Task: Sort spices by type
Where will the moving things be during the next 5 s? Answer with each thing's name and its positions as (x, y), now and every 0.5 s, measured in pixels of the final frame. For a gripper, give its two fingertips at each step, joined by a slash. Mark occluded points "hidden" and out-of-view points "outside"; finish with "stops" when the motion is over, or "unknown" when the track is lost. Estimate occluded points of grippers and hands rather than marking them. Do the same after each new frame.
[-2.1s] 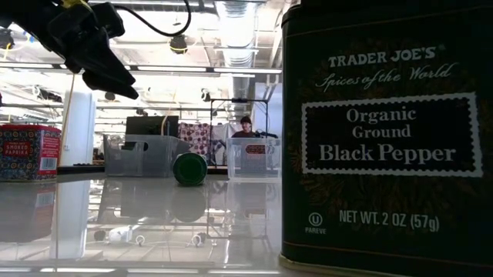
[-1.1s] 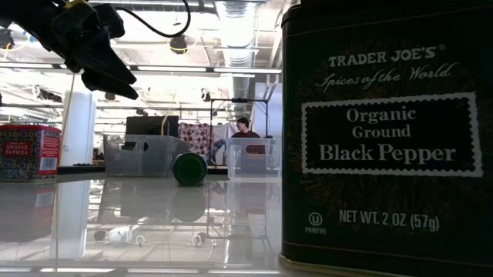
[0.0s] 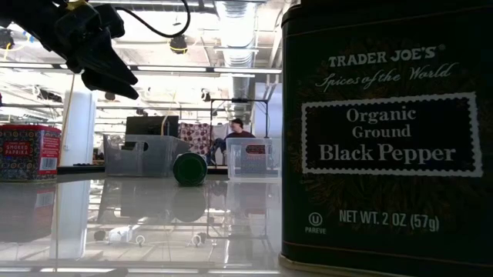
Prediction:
robot's right gripper: (482, 117)/(438, 122) (491, 121)/(436, 123) outside/(446, 145) outside/(454, 160) outside/(461, 161) outside/(478, 139) (472, 83)/(447, 87) (398, 88)/(392, 90) (374, 135)/(367, 134) (367, 155)/(361, 154) (373, 156)/(366, 157)

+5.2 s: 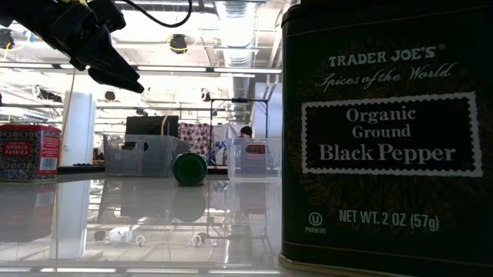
robot's right gripper: (375, 157)/(369, 157) (381, 156)/(375, 157) (386, 160)/(379, 160) (379, 161)/(373, 161) (380, 161)/(374, 160) (380, 161)/(374, 160) (380, 161)/(374, 160) (380, 162)/(373, 160) (374, 150)/(368, 149) (361, 119)/(368, 121) (365, 76)/(377, 87)

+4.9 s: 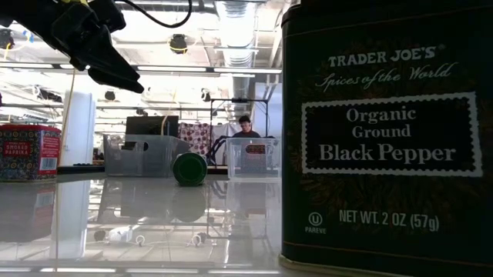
robot's left gripper: (143, 89)/(140, 78) (143, 89)/(140, 78) (143, 89)/(140, 78) (143, 89)/(140, 77) (155, 88)/(155, 78) (170, 65)/(173, 59) (138, 23)/outside outside outside outside outside
robot's right gripper: (361, 79)/(373, 89) (374, 94)/(388, 104) (354, 128)/(370, 132) (339, 161)/(355, 159) (338, 152)/(352, 151) (338, 152)/(352, 151) (341, 154)/(355, 152) (347, 151)/(360, 153) stops

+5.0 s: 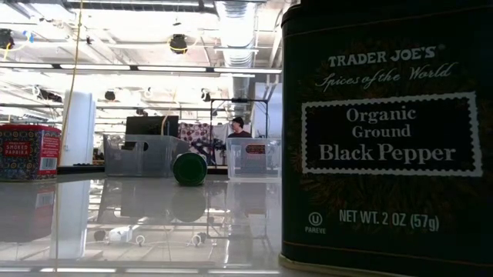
glass oregano jar with green label: hidden hidden hidden hidden hidden hidden hidden hidden (112, 15) (175, 62) (238, 108)
robot's left gripper: outside outside outside outside outside outside outside outside outside (231, 34)/(230, 24) (260, 84)/(264, 75)
robot's right gripper: (347, 150)/(361, 153) (347, 150)/(361, 153) (347, 150)/(361, 153) (347, 150)/(361, 153) (347, 150)/(361, 153) (347, 150)/(361, 153) (347, 150)/(361, 153) (348, 150)/(362, 153) (347, 150)/(361, 153) (359, 103)/(372, 109) (432, 89)/(444, 95)

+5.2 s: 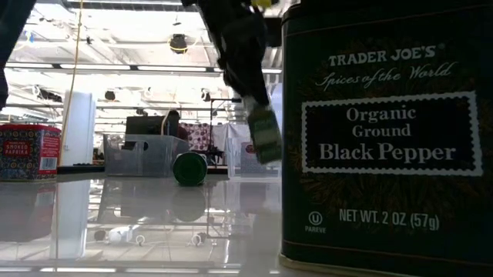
glass oregano jar with green label: (263, 127) (261, 134) (259, 142) (257, 147) stops
robot's left gripper: (263, 111)/(267, 106) (258, 127)/(262, 121) (256, 128)/(264, 120) (255, 128)/(264, 120) (253, 121)/(264, 109) (223, 90)/(230, 84) (171, 94)/(170, 77) (136, 94)/(126, 72) (134, 96)/(124, 73) (128, 104)/(119, 81) (126, 106)/(118, 83)
robot's right gripper: (422, 87)/(435, 93) (412, 91)/(427, 95) (414, 91)/(427, 94) (412, 90)/(424, 92) (411, 90)/(423, 92) (391, 88)/(403, 90) (371, 88)/(384, 90) (302, 50)/(307, 61) (265, 66)/(266, 72) (254, 109)/(253, 113) (258, 136)/(261, 137)

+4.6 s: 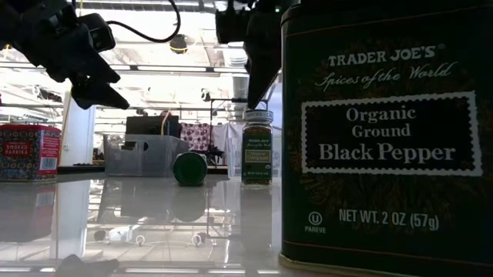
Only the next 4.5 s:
glass oregano jar with green label: (257, 148) (258, 148) (260, 148) (263, 148) (270, 148) hidden hidden hidden hidden hidden
robot's right gripper: (252, 116)/(252, 119) (262, 143)/(264, 143) (260, 146)/(257, 145) (263, 152)/(255, 149) (263, 154)/(257, 152) (305, 118)/(296, 120) (366, 97)/(354, 99) (366, 126)/(356, 126) (360, 151)/(351, 152) (355, 155)/(348, 154)

